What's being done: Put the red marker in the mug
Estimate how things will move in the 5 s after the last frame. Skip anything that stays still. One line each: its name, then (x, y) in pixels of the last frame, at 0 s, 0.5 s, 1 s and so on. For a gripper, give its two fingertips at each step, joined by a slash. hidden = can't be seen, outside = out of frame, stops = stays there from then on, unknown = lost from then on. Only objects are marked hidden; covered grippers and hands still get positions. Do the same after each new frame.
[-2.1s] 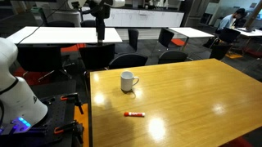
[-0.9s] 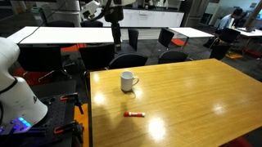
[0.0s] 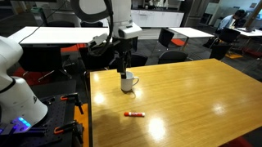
gripper: (125, 78)/(129, 68) (124, 91)/(128, 81) (127, 100)/(130, 88) (127, 106)/(129, 93) (126, 107)/(128, 95) (127, 113)/(129, 100) (129, 117)/(130, 104) (131, 119)/(132, 106) (134, 120)/(134, 107) (136, 118)/(136, 112) (136, 117)/(136, 114)

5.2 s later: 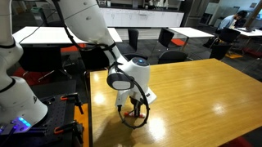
red marker: (135, 115) (135, 112) (135, 103) (138, 97) (147, 90) (153, 84) (158, 78) (163, 72) (163, 71) (159, 66) (153, 59)
gripper: (137, 117)/(136, 114) (136, 114)/(136, 112) (137, 105)/(136, 102) (141, 99)/(140, 96) (149, 91)/(148, 89) (164, 81)/(162, 80) (170, 68)/(170, 68) (164, 72)/(165, 72) (164, 73)/(165, 72) (160, 66)/(160, 66) (153, 59)/(154, 58)

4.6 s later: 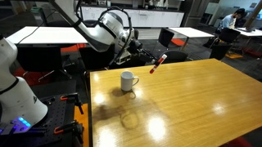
red marker: (158, 64) (151, 58) (143, 58) (137, 59) (133, 61) (131, 66) (129, 74) (127, 82) stops
gripper: (158, 65)/(159, 64) (152, 58)/(152, 57) (143, 59)/(144, 58) (136, 58)/(138, 57) (133, 62)/(134, 61) (131, 67)/(132, 66) (130, 68)/(131, 67) (129, 67)/(132, 64) (133, 62)/(137, 58) (138, 59)/(139, 53) (135, 59)/(135, 52)

